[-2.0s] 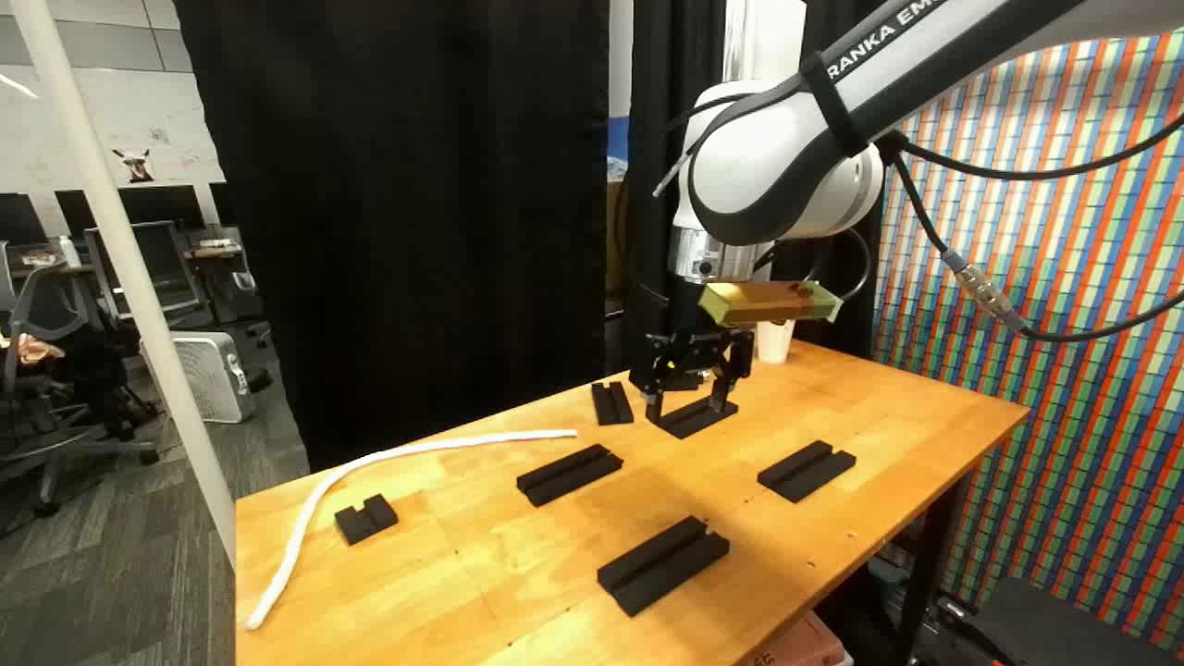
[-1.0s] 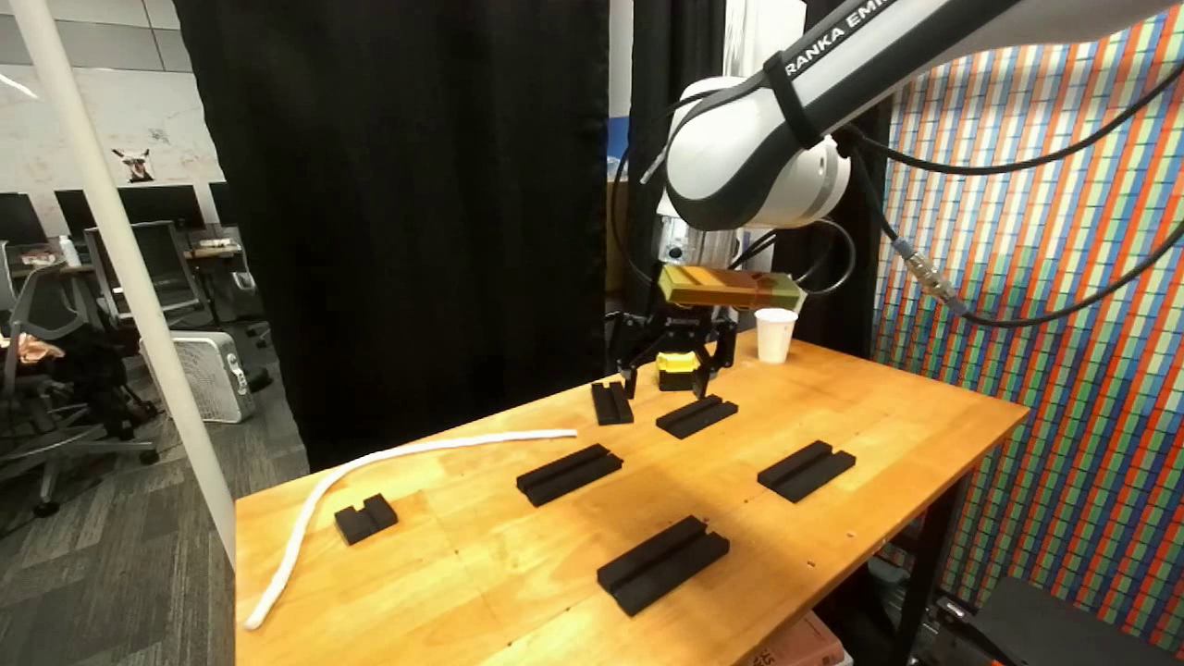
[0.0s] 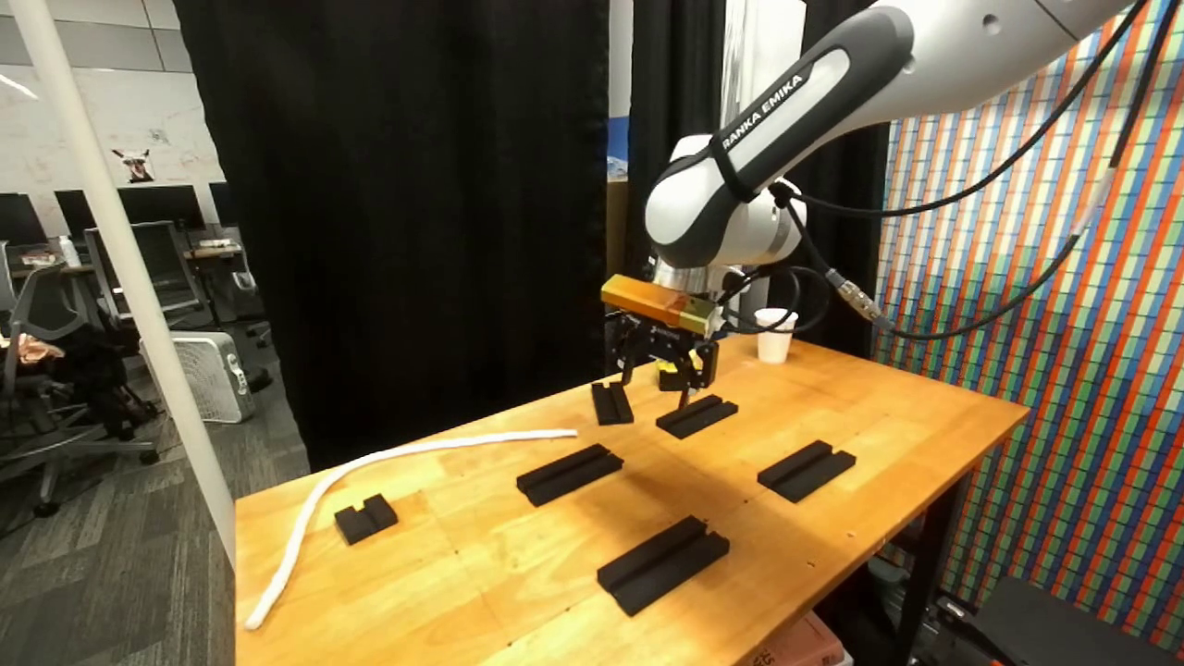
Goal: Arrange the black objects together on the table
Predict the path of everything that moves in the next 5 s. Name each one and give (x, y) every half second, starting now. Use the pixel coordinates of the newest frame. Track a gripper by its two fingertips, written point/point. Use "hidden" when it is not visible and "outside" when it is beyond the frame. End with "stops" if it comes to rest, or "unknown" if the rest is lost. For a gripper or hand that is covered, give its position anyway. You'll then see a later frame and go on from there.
black grooved block: (807, 470) (807, 470) (807, 470) (807, 470) (805, 470) (797, 470) (789, 470) (768, 475) (734, 487) (733, 495) (738, 504)
gripper: (682, 406)/(629, 385) (726, 448)/(682, 416) (793, 472)/(747, 440) (839, 472)/(785, 446) (843, 477)/(787, 454) (829, 479)/(775, 454) (814, 478)/(775, 457) (801, 485)/(761, 466) (759, 498)/(719, 478) (753, 503)/(715, 482) (766, 516)/(728, 494)

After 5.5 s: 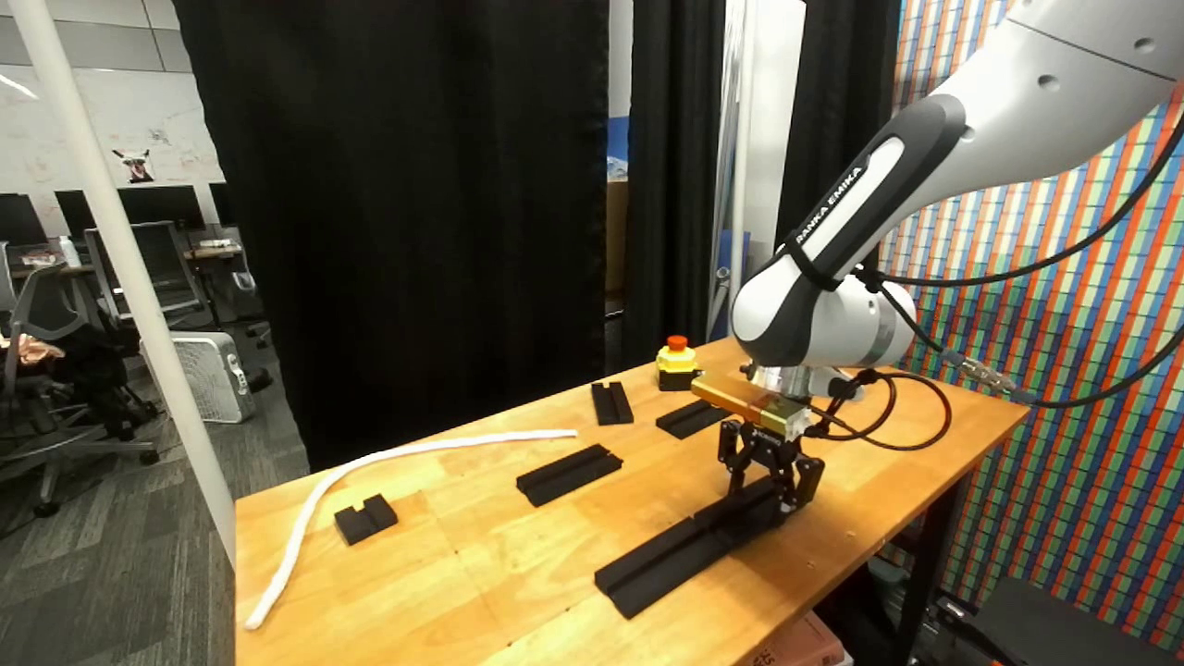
black grooved block: (744, 512) (735, 511) (726, 511) (720, 511) (713, 511) stops
black grooved block: (660, 566) (653, 567) (645, 568) (638, 569) (632, 569) stops
gripper: (776, 523)/(737, 499) (772, 519)/(733, 496) (753, 519)/(715, 496) (747, 519)/(708, 498) (745, 520)/(706, 498) (733, 522)/(696, 498) (738, 527)/(688, 496) (733, 484)/(681, 459) (684, 418)/(633, 397) (634, 423)/(588, 401) (596, 453)/(552, 431)

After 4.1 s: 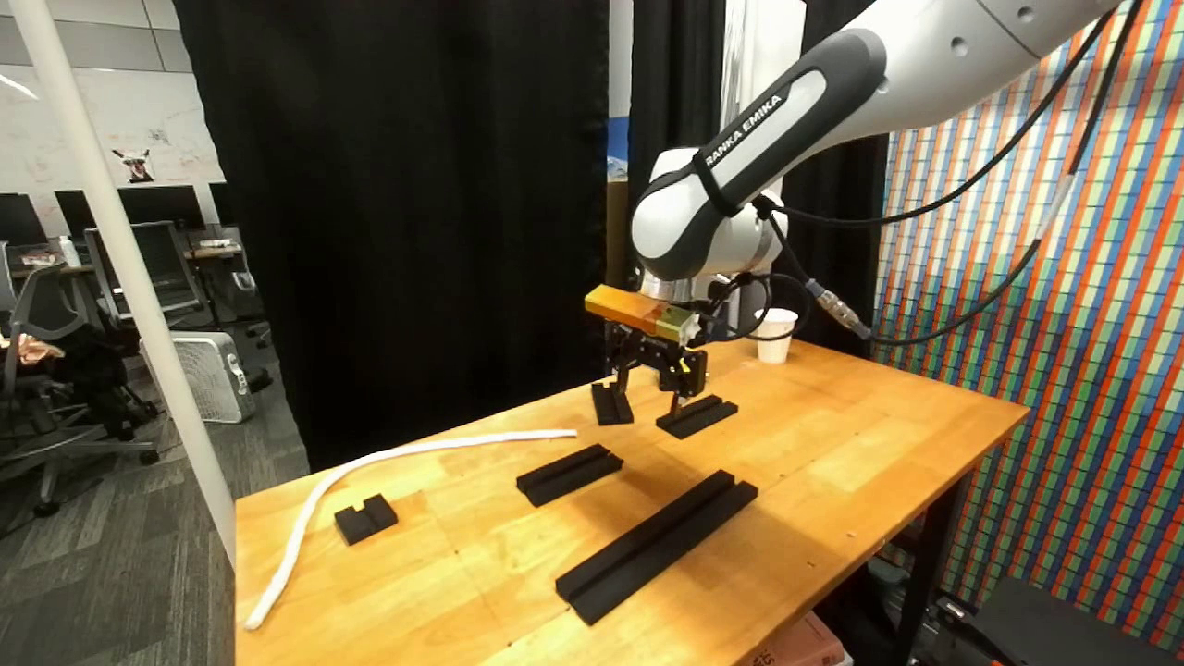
black grooved block: (568, 474) (568, 474) (568, 474) (568, 474) (568, 474) (568, 474) (569, 475) (597, 465) (656, 444) (714, 424) (763, 434)
gripper: (675, 415)/(625, 394) (629, 427)/(584, 406) (593, 457)/(549, 434) (586, 476)/(546, 452) (592, 481)/(553, 456) (597, 481)/(559, 457) (593, 484)/(564, 466) (602, 480)/(573, 463) (667, 451)/(637, 435) (742, 428)/(709, 413) (794, 439)/(756, 425)

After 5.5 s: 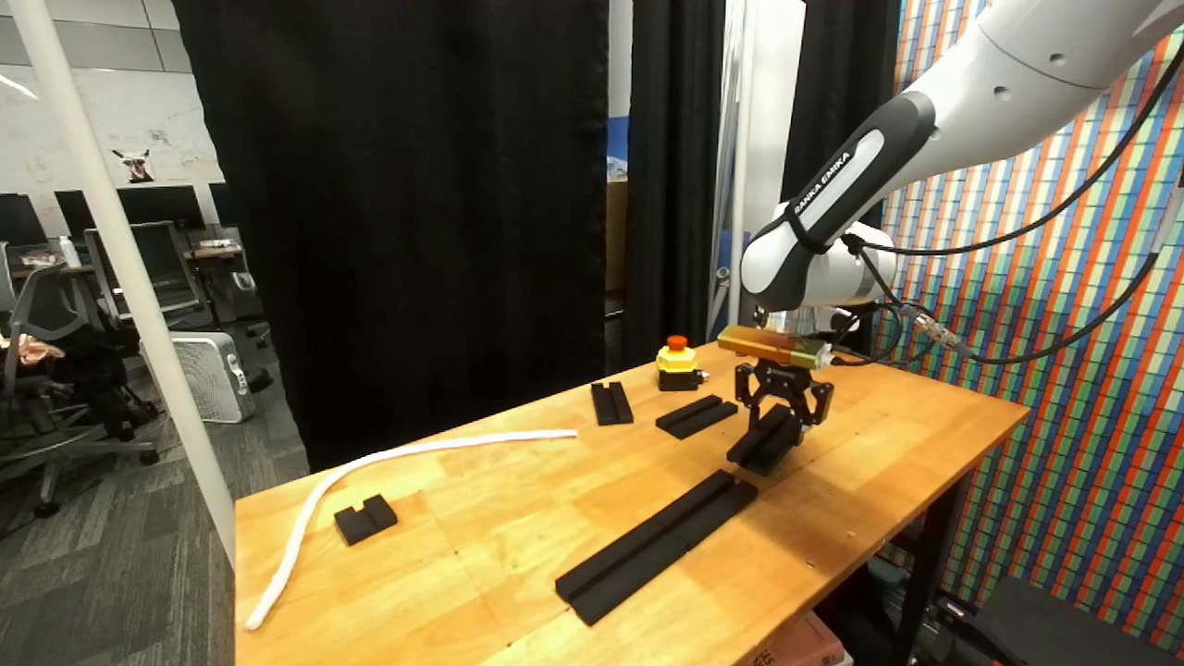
black grooved block: (768, 438) (757, 451) (763, 461) (764, 463) (766, 465) (770, 466) (769, 467) (768, 469) (771, 471) stops
gripper: (797, 443)/(757, 431) (785, 454)/(746, 440) (792, 467)/(753, 451) (794, 468)/(755, 451) (794, 470)/(756, 451) (798, 474)/(760, 455) (798, 475)/(760, 457) (796, 478)/(759, 459) (803, 481)/(764, 462) stops

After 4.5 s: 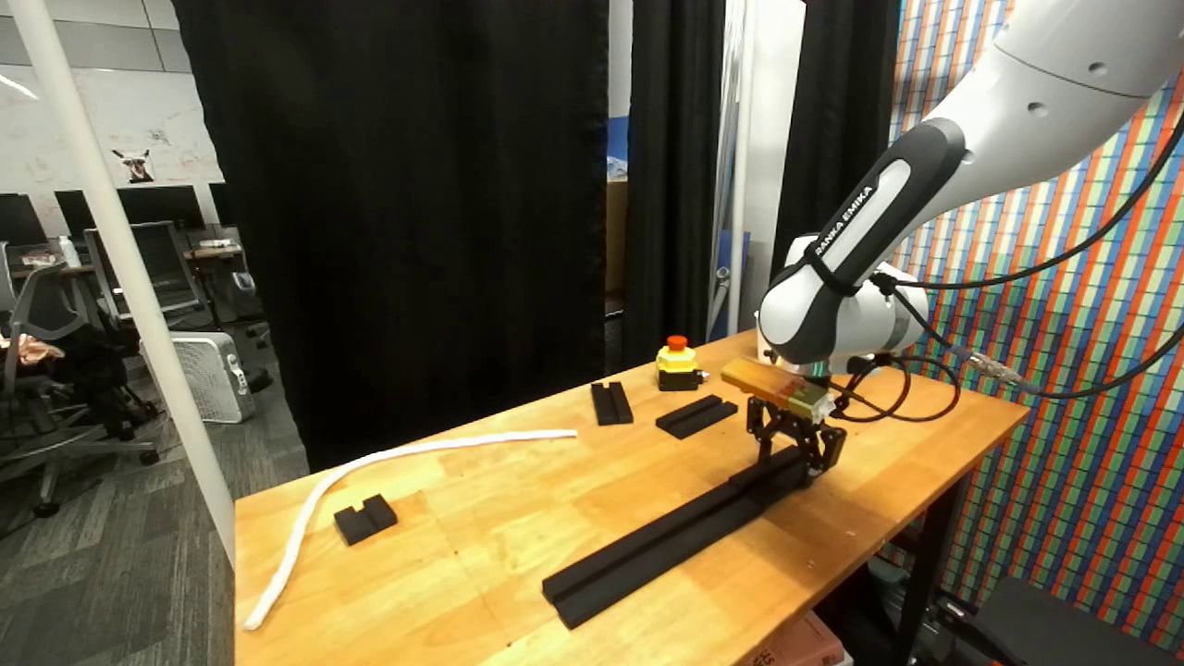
black grooved block: (705, 514) (703, 517) (702, 520) (700, 523) (699, 524) (699, 524) (698, 525) (691, 531) stops
black grooved block: (614, 570) (611, 574) (608, 577) (606, 580) (605, 581) (605, 581) (602, 582) (590, 589) (581, 596) stops
gripper: (804, 485)/(766, 465) (804, 490)/(765, 470) (807, 493)/(768, 473) (806, 494)/(767, 474) (805, 493)/(767, 473) (808, 492)/(768, 473) (806, 492)/(766, 474) (793, 499)/(755, 478) stops

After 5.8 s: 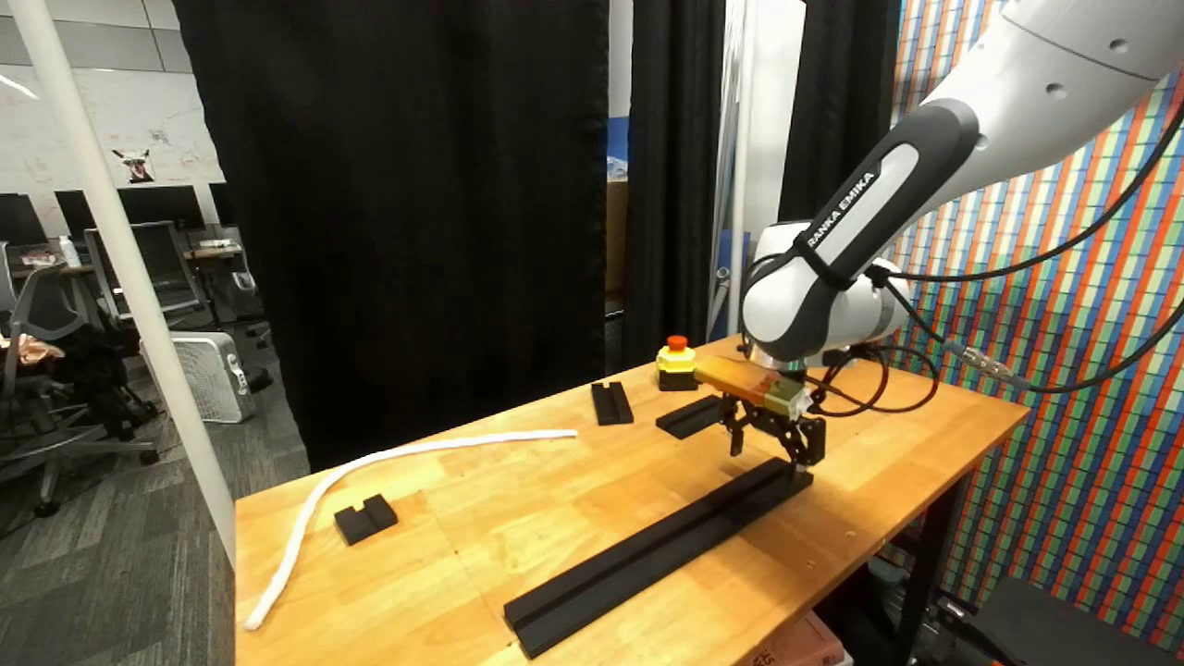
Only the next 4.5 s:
black grooved block: (697, 416) (697, 416) (697, 416) (697, 416) (697, 416) (697, 416) (699, 416) (702, 415) (724, 416) (756, 422)
gripper: (791, 482)/(738, 456) (789, 373)/(733, 358) (737, 344)/(689, 328) (704, 387)/(661, 372) (703, 422)/(663, 407) (711, 430)/(672, 414) (719, 428)/(687, 414) (716, 426)/(689, 414) (739, 424)/(712, 411) (769, 436)/(740, 418)

